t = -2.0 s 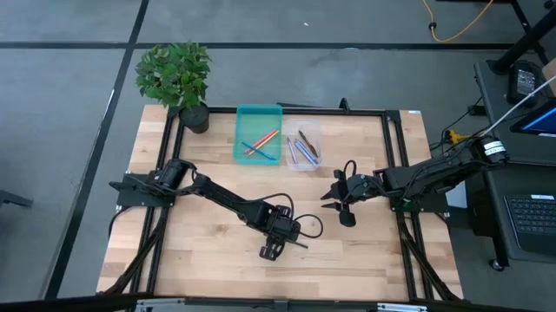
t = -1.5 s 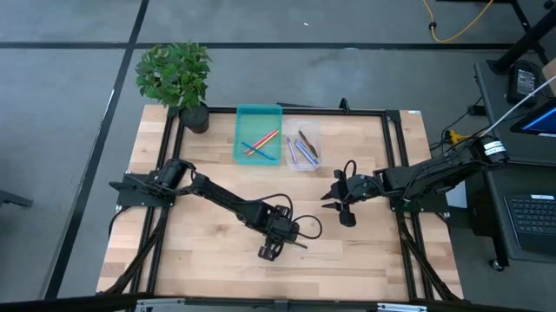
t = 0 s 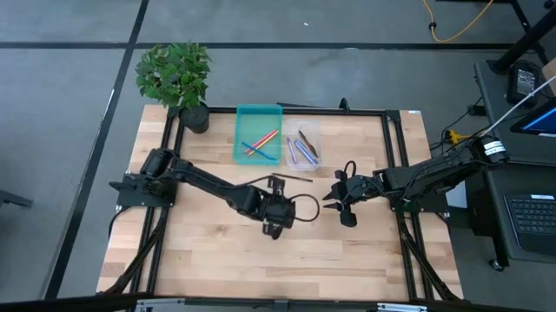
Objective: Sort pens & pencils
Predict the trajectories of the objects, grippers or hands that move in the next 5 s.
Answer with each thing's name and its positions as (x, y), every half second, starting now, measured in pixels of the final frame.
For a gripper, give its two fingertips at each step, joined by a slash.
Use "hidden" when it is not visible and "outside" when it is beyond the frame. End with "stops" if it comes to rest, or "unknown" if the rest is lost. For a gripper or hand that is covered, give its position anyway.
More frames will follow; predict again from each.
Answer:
black pencil: (292, 177) (293, 177) (293, 179) (294, 185) (296, 192) (296, 193) (294, 192) (294, 192) hidden hidden hidden
robot's left gripper: (283, 204)/(283, 205) (291, 181)/(291, 183) (288, 173)/(288, 173) (289, 191)/(289, 191) (297, 193)/(297, 193) (297, 202)/(298, 209) (298, 189)/(301, 195) (296, 190)/(298, 196) (297, 189)/(299, 194) (294, 192)/(296, 197) (288, 205)/(287, 211)

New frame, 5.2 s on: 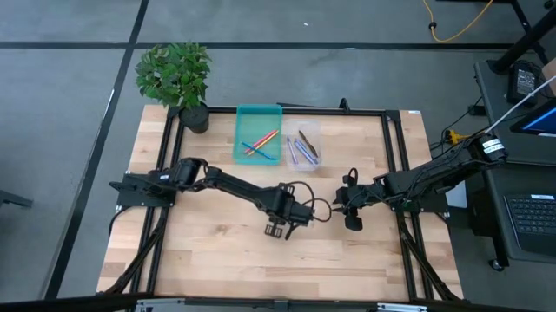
robot's left gripper: (284, 206)/(283, 212) (267, 209)/(265, 215) (271, 209)/(268, 215) (274, 206)/(271, 211) (271, 209)/(268, 214) (271, 208)/(269, 213) (271, 207)/(269, 212) (271, 209)/(270, 210) stops

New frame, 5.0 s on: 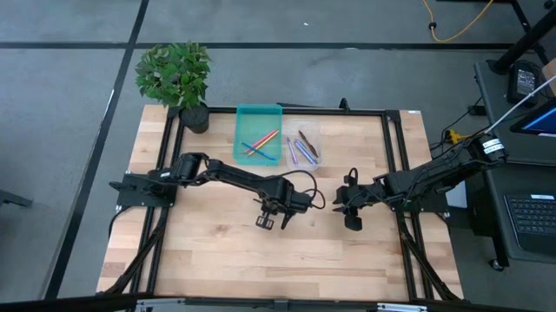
black pencil: (273, 207) (277, 191) (282, 177) (283, 176) (284, 175) (283, 177) (282, 187) (276, 211) stops
robot's left gripper: (271, 206)/(271, 206) (268, 191)/(268, 191) (276, 177)/(276, 177) (279, 172)/(279, 172) (283, 165)/(283, 165) (279, 172)/(279, 172) (278, 188)/(278, 188) (274, 193)/(274, 193) (258, 221)/(258, 221) (252, 227)/(252, 227) (256, 224)/(256, 224)
robot's right gripper: (333, 211)/(333, 205) (334, 211)/(334, 205) (334, 211)/(334, 205) (334, 211)/(334, 205) (332, 210)/(332, 204) (332, 210)/(332, 204) (331, 210)/(331, 204) (328, 209)/(328, 202) (327, 209)/(327, 202) (320, 208)/(320, 202) (320, 208)/(320, 202)

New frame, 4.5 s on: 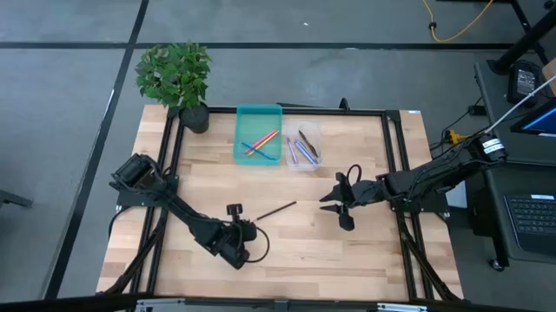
black pencil: (276, 211) (276, 211) (276, 211) (277, 212) (277, 212) (277, 212) (276, 210) (273, 207) (270, 203) (263, 169) (255, 129)
robot's left gripper: (252, 227)/(252, 227) (256, 224)/(256, 224) (254, 220)/(254, 220) (254, 221)/(254, 221) (254, 222)/(254, 222) (255, 222)/(255, 222) (255, 222)/(255, 222) (255, 222)/(255, 222) (252, 219)/(252, 219) (240, 223)/(240, 223) (238, 219)/(238, 219)
robot's right gripper: (320, 208)/(320, 202) (320, 208)/(320, 202) (322, 208)/(321, 202) (321, 208)/(321, 202) (309, 210)/(307, 203) (291, 217)/(288, 210) (291, 216)/(288, 209) (288, 210)/(288, 209) (287, 206)/(286, 205) (275, 169)/(275, 168) (262, 137)/(262, 137)

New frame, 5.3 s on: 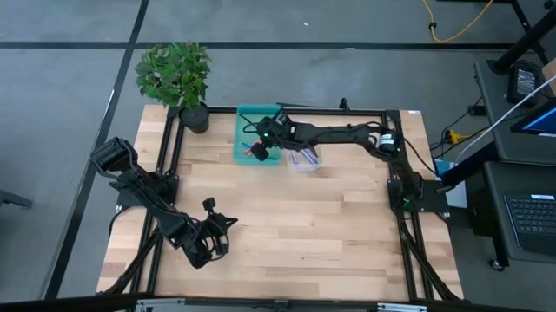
black pencil: (254, 125) (257, 131) (261, 138) stops
robot's left gripper: (238, 220)/(238, 220) (237, 222)/(237, 222) (237, 230)/(237, 230) (239, 227)/(239, 227) (248, 230)/(248, 230) (226, 216)/(226, 216) (217, 211)/(217, 211) stops
robot's right gripper: (264, 135)/(264, 135) (264, 139)/(264, 139) (262, 144)/(263, 143) (254, 147)/(258, 142) (258, 159)/(259, 152) (325, 184)/(323, 175) (350, 198)/(347, 189) (346, 200)/(344, 192) (343, 194)/(342, 186) (343, 194)/(342, 186) (352, 194)/(350, 186)

